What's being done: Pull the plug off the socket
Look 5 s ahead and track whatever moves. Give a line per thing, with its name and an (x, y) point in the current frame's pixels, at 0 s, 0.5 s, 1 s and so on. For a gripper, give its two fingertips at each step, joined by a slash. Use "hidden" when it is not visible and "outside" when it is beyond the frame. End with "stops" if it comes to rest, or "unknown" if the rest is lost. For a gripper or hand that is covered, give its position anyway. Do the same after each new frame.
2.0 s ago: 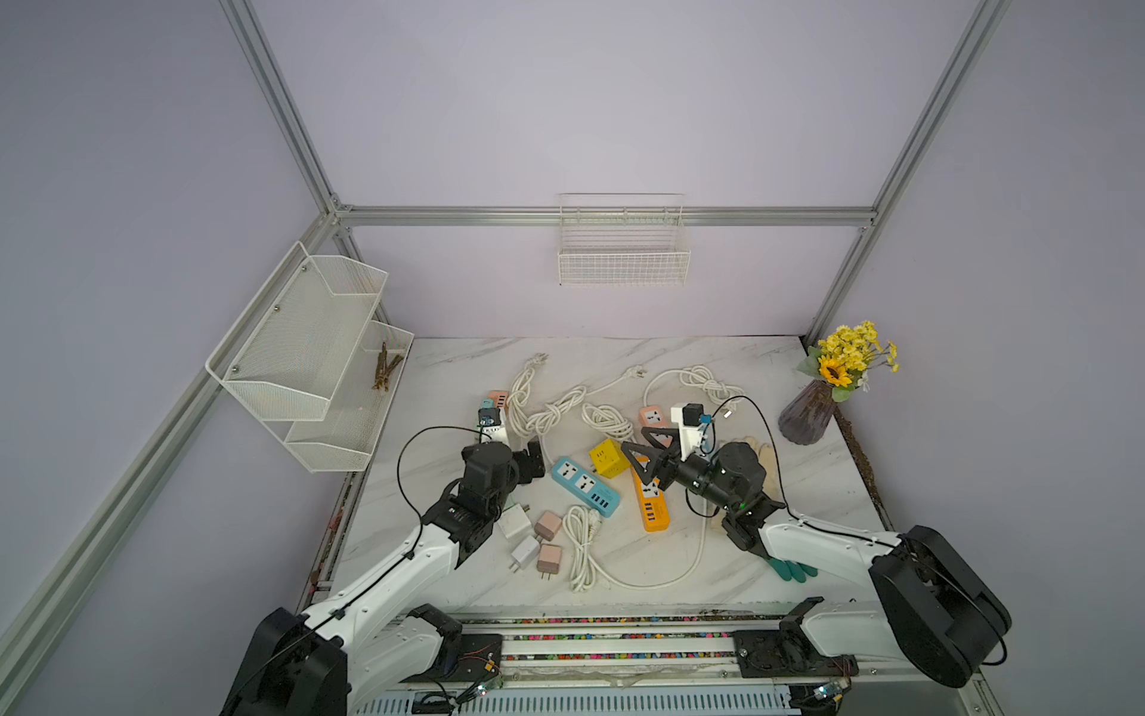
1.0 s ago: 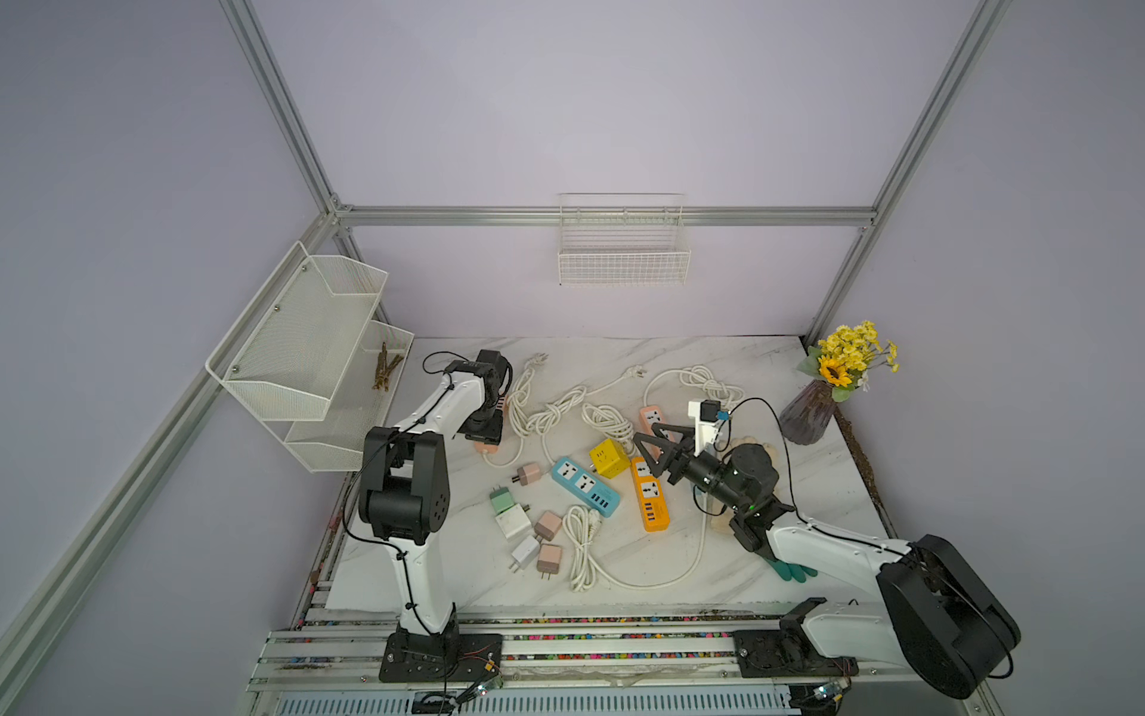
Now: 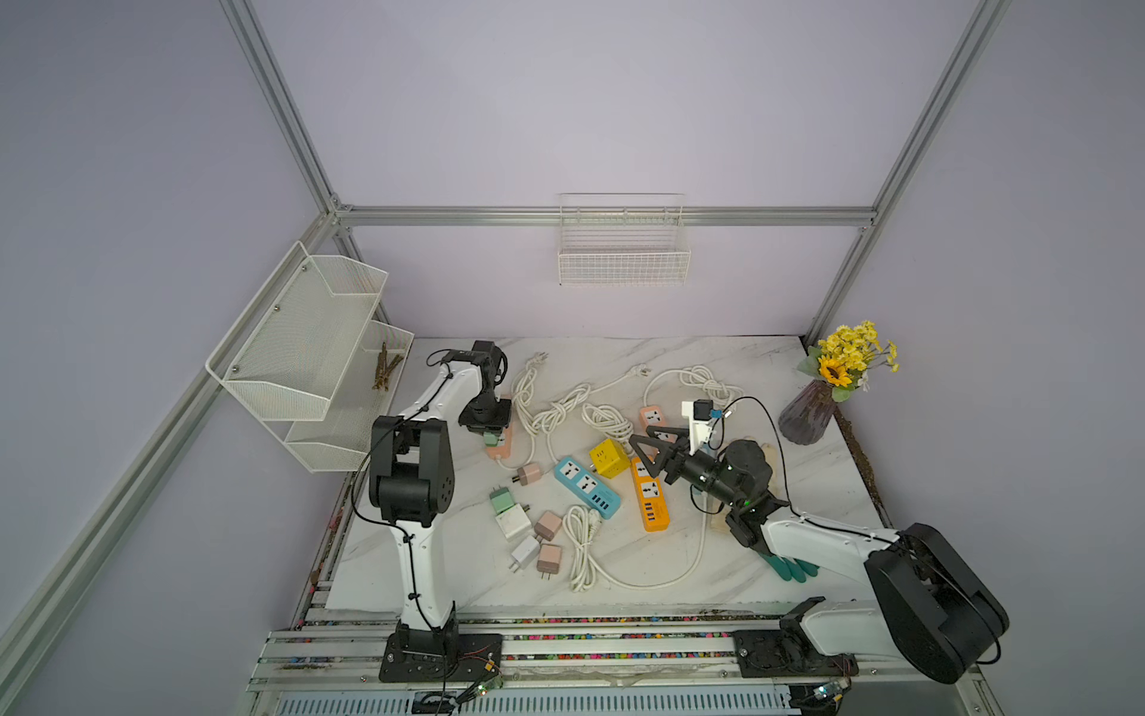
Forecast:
salmon pink power strip: (499, 428) (540, 458) stops
green plug adapter: (490, 439) (530, 469) (531, 469) (535, 467) hidden hidden hidden hidden (499, 476) stops
pink plug adapter: (530, 473) (551, 510) stops
blue power strip: (587, 487) (614, 507) stops
bundled white power cord: (547, 408) (574, 419) stops
robot's left gripper: (490, 433)/(502, 434) (526, 462)/(537, 465) (528, 463)/(540, 466) (533, 459)/(544, 462) (540, 449)/(551, 452) (477, 464)/(490, 459) (483, 458)/(493, 451) (483, 464)/(493, 455) (475, 472)/(495, 451) (507, 430)/(534, 421) (528, 430)/(553, 431)
robot's right gripper: (631, 439)/(647, 430) (587, 449)/(598, 445) (552, 456)/(570, 459) (552, 453)/(566, 457) stops

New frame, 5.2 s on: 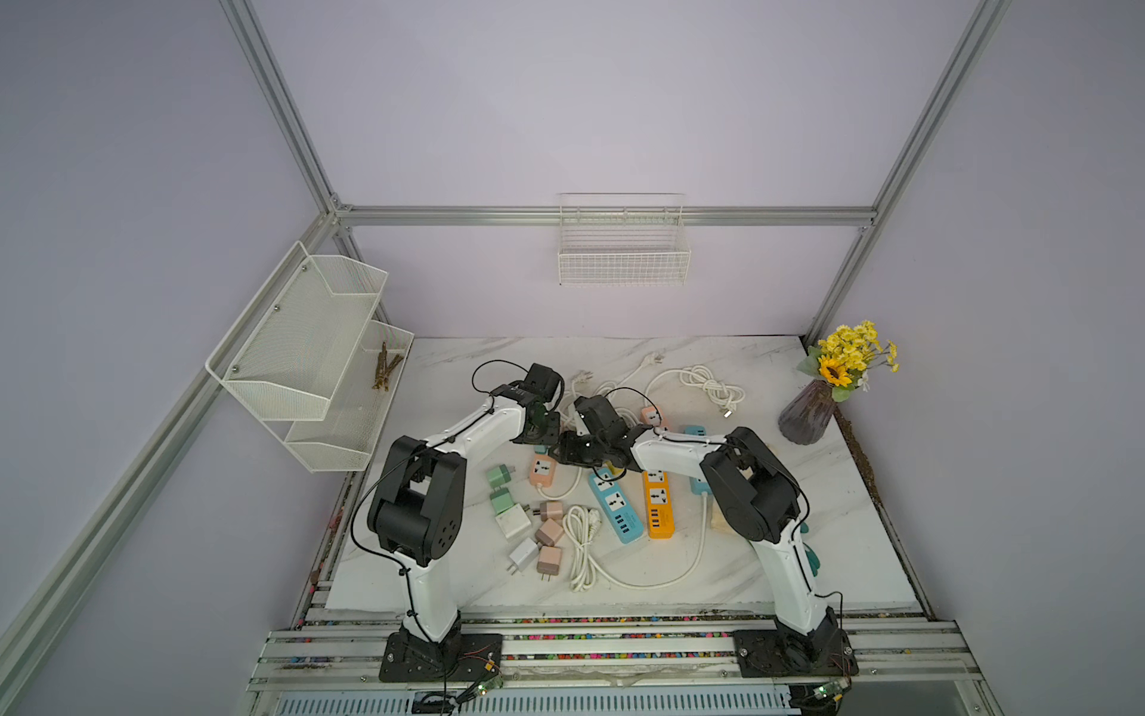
teal plug adapter: (540, 440) (540, 440) (540, 440) hidden (506, 436) stops
robot's left gripper: (530, 434)/(551, 435) (537, 435)/(548, 436) (537, 425)/(548, 424) (517, 420)/(528, 416) (495, 432)/(503, 425) (496, 432)/(505, 423) (479, 426)/(499, 411) (459, 447)/(491, 443) (438, 462)/(480, 454) (438, 467)/(481, 458) (428, 453)/(475, 446)
robot's right gripper: (548, 454)/(562, 456) (548, 454)/(562, 456) (548, 454)/(562, 456) (548, 454)/(562, 456) (548, 463)/(563, 464) (559, 457)/(572, 454) (582, 445)/(595, 436) (635, 427)/(660, 409) (762, 414)/(813, 423) (753, 438)/(800, 449) (730, 431)/(774, 435)

